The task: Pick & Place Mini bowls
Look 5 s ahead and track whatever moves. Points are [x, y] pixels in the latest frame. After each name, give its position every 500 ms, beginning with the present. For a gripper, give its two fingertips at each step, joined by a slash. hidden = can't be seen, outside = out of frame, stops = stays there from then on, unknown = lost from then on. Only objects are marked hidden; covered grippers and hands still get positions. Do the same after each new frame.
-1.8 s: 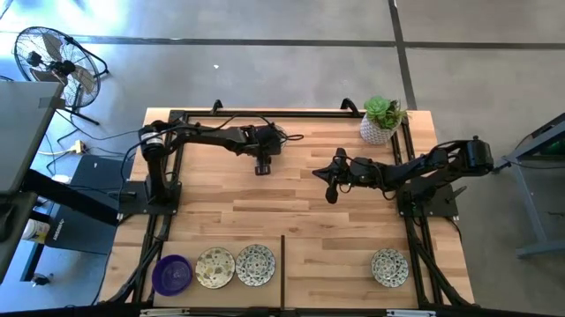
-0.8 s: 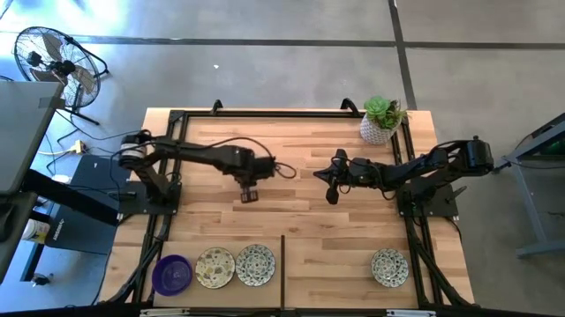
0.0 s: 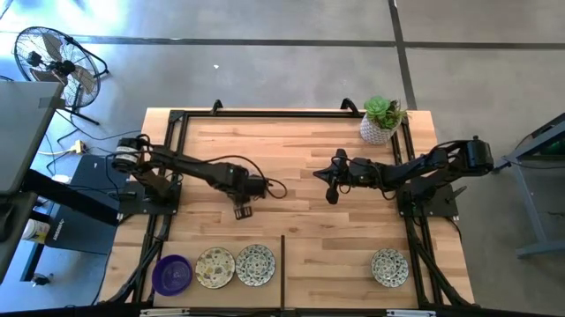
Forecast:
cream mini bowl with yellow-green pattern: hidden [240, 186] [240, 186] [239, 187] [239, 187] [239, 187] [229, 202] [218, 223] [210, 256] [214, 265] [214, 266]
robot's left gripper: [244, 195]/[244, 197] [240, 194]/[241, 201] [234, 175]/[234, 176] [233, 171]/[236, 178] [234, 166]/[236, 174] [236, 175]/[237, 176] [234, 173]/[234, 173] [220, 210]/[220, 210] [212, 241]/[212, 241] [215, 248]/[215, 248] [212, 249]/[212, 250]

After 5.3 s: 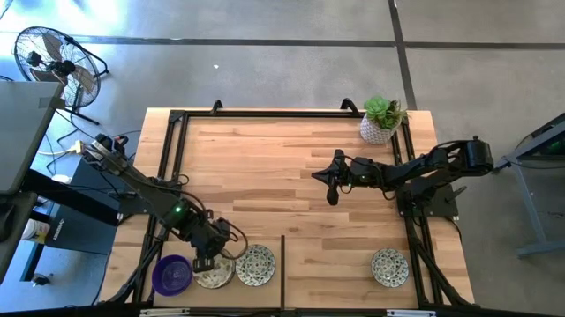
white mini bowl with blue pattern: [389, 268] [389, 268] [389, 268] [389, 268] [389, 268] [389, 268] [389, 268] [389, 268] [387, 269] [368, 266] [329, 215]
robot's left gripper: [214, 250]/[214, 251] [214, 249]/[214, 254] [214, 246]/[214, 255] [215, 248]/[215, 248] [248, 224]/[248, 224] [255, 189]/[255, 189] [254, 184]/[254, 184] stops
robot's right gripper: [312, 175]/[312, 175] [312, 175]/[312, 175] [312, 175]/[312, 175] [312, 175]/[312, 175] [312, 177]/[312, 177] [330, 187]/[330, 187] [360, 229]/[360, 222] [385, 258]/[384, 249] [377, 264]/[375, 258] [369, 259]/[369, 258] [332, 213]/[333, 212]

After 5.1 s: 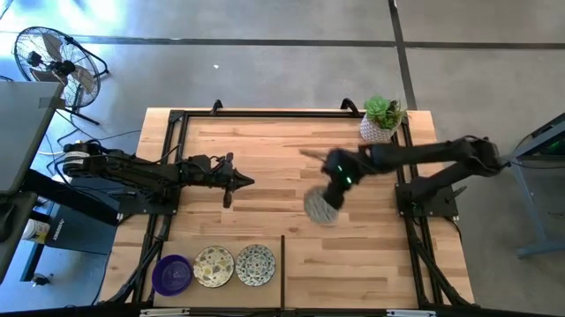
white mini bowl with blue pattern: [321, 205] [287, 184] [277, 184] [272, 185] [271, 183] stops
robot's left gripper: [254, 182]/[254, 182] [251, 179]/[251, 179] [249, 179]/[249, 179] [249, 179]/[249, 179] [249, 181]/[249, 181] [249, 181]/[249, 181] [252, 175]/[252, 175] [254, 173]/[254, 173] [263, 180]/[263, 180] [266, 182]/[266, 182] [264, 180]/[265, 187]
robot's right gripper: [326, 198]/[326, 197] [294, 174]/[294, 173] [280, 172]/[281, 171] [278, 177]/[279, 175] [277, 171]/[281, 167] [277, 170]/[279, 164] [305, 176]/[305, 174] [323, 181]/[323, 181] [323, 186]/[323, 185] stops

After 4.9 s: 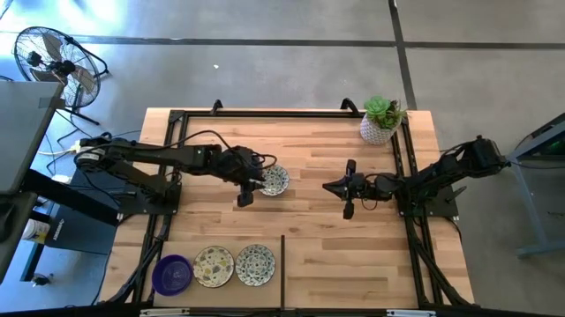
white mini bowl with blue pattern: [272, 180] [272, 180] [272, 180] [272, 179] [272, 178] [272, 177] [269, 177] [264, 176] [260, 182] [255, 197] [251, 211]
robot's left gripper: [265, 181]/[265, 187] [262, 183]/[262, 194] [268, 192]/[267, 203] [270, 189]/[270, 200] [269, 187]/[269, 193] [268, 188]/[268, 192] [269, 187]/[269, 191] [267, 190]/[267, 190] [255, 189]/[255, 190] [249, 204]/[249, 205] [244, 226]/[244, 226]

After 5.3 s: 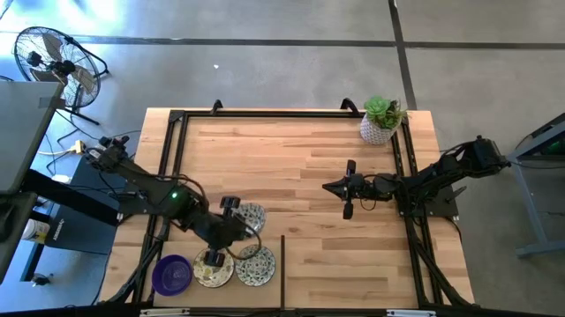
white mini bowl with blue pattern: [248, 220] [248, 231] [249, 242] [251, 248] [253, 250] [255, 255] [257, 260] stops
robot's left gripper: [243, 238]/[243, 238] [242, 251]/[241, 252] [243, 262]/[243, 263] [246, 267]/[246, 267] [246, 271]/[246, 272] [249, 277]/[249, 277] [250, 279]/[249, 280] [249, 279]/[249, 280] [249, 279]/[247, 281] [246, 274]/[242, 283] [248, 278]/[244, 286]

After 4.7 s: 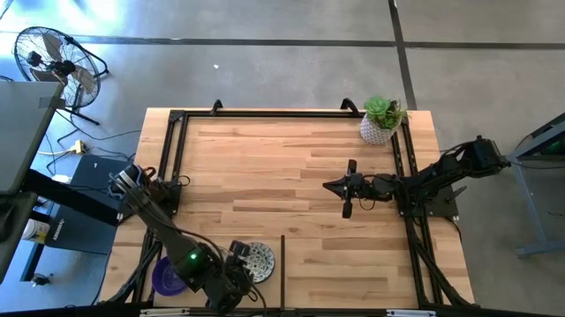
robot's left gripper: [246, 275]/[242, 285] [247, 280]/[246, 283] [248, 279]/[248, 279] [251, 279]/[251, 279] [252, 279]/[252, 279] [250, 278]/[250, 278] [249, 283]/[249, 283] [250, 281]/[250, 281] [253, 278]/[253, 278] [264, 234]/[264, 234] [259, 186]/[259, 186]

